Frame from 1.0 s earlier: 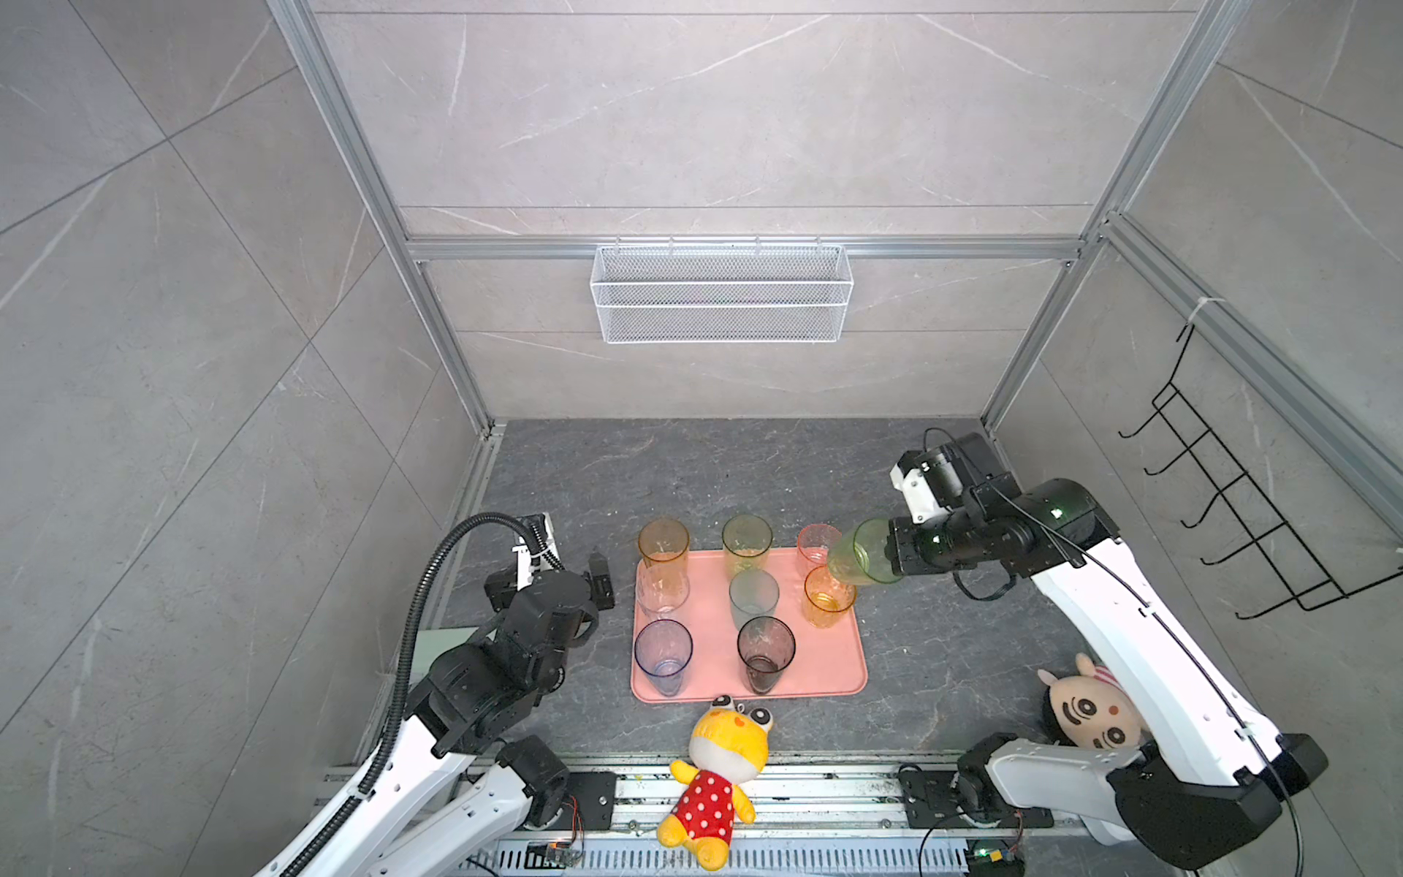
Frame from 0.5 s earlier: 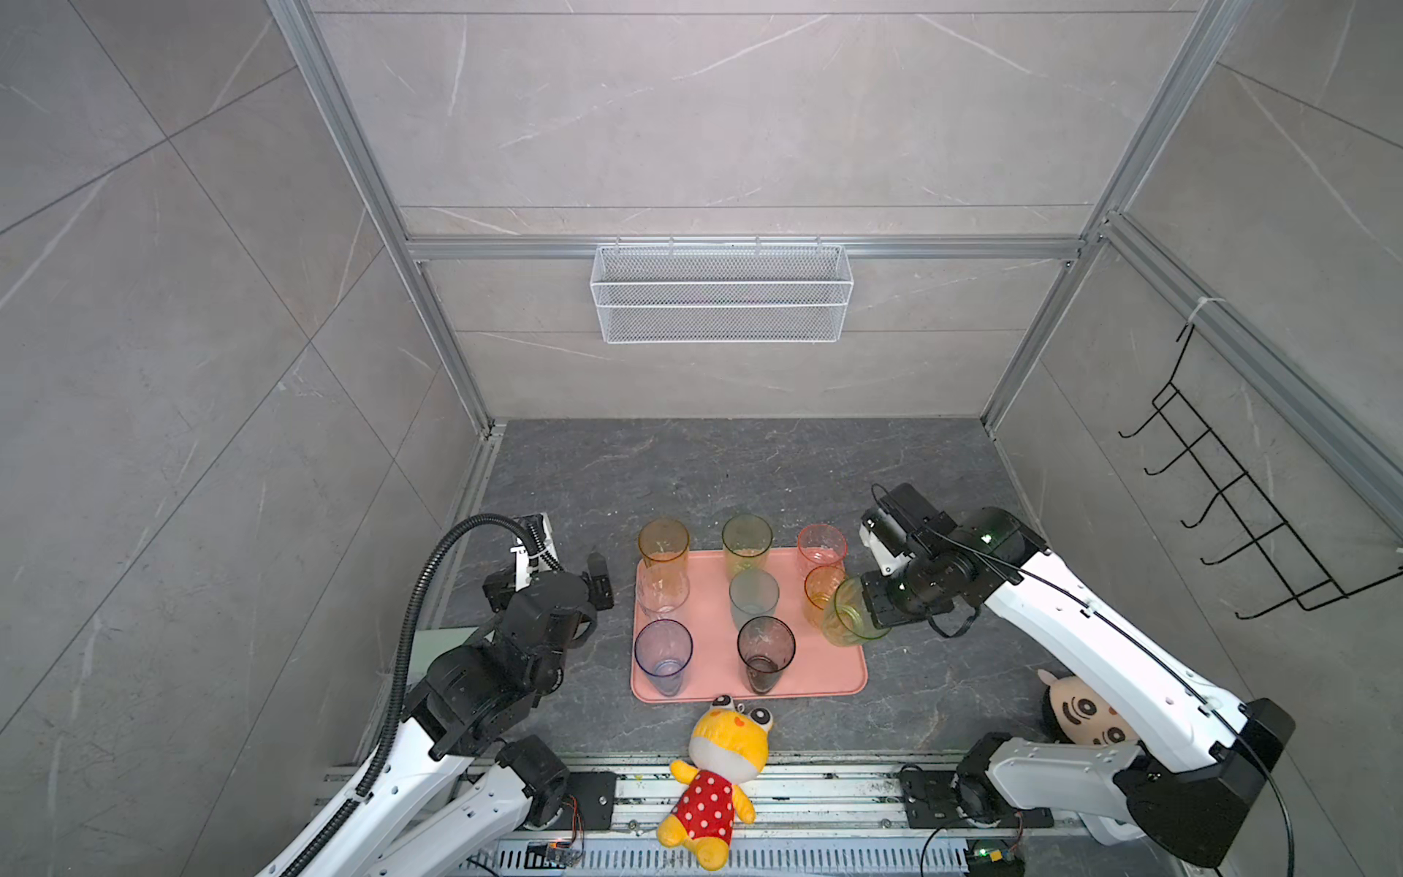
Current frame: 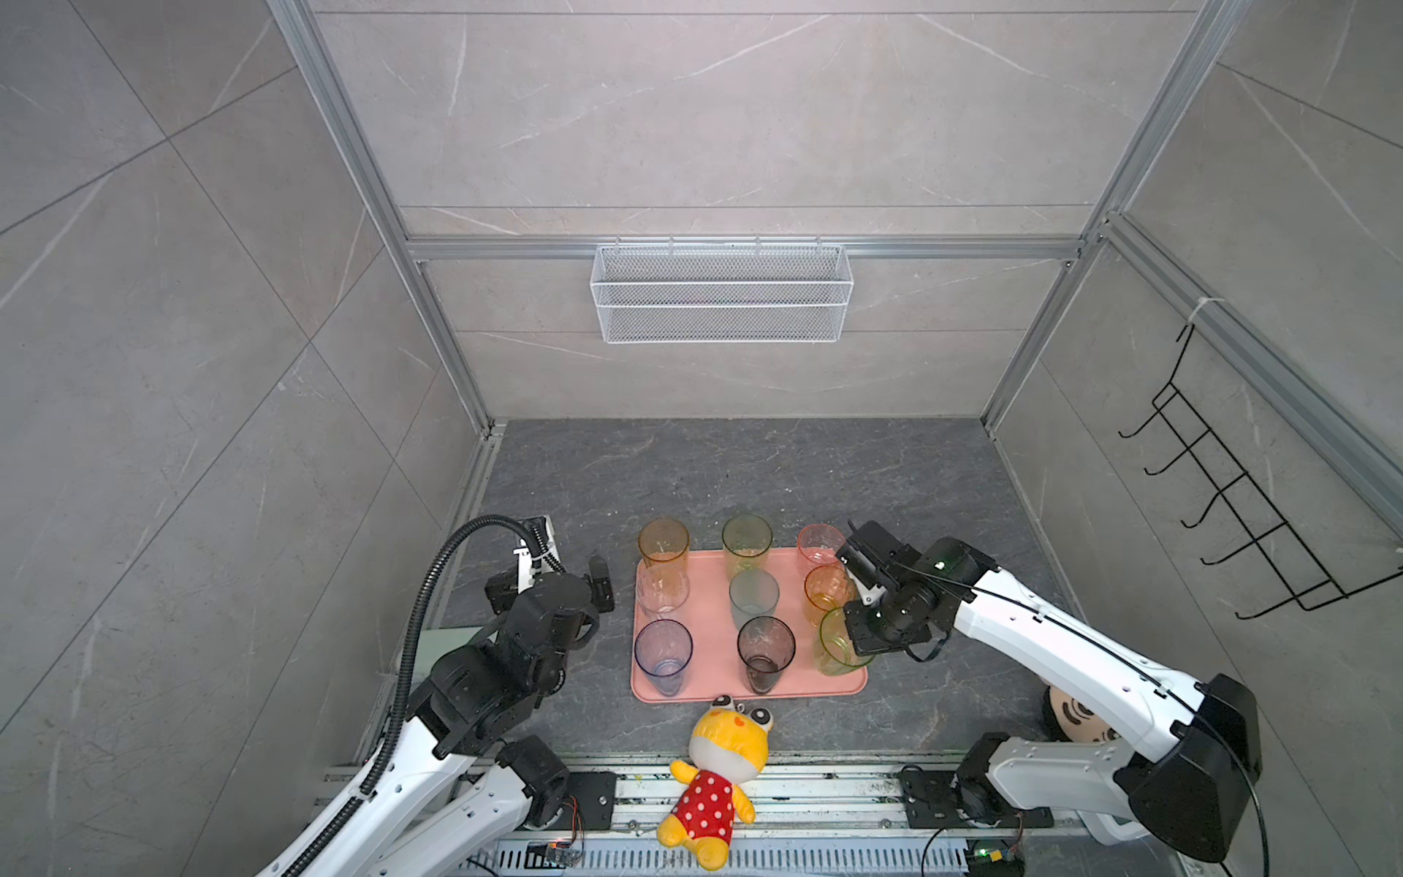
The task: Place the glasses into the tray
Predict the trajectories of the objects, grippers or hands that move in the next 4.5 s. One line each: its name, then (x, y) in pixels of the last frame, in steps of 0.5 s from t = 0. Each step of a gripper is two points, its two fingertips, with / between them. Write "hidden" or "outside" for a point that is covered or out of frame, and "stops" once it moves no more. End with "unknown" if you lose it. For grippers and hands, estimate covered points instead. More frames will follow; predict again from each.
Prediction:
robot's left gripper: (525, 566)/(596, 555) (525, 571)/(595, 560) (524, 573)/(593, 562) (523, 576)/(592, 564) (520, 576)/(590, 564) (515, 543)/(589, 536) (479, 525)/(548, 510) (482, 578)/(539, 562) (515, 563)/(569, 553) (519, 559)/(573, 550)
robot's right gripper: (862, 640)/(866, 640) (855, 650)/(858, 649) (854, 654)/(857, 653) (850, 655)/(860, 654) (843, 635)/(871, 632) (869, 561)/(909, 556) (915, 516)/(984, 525) (920, 526)/(978, 539) (892, 534)/(947, 539) (884, 538)/(937, 539)

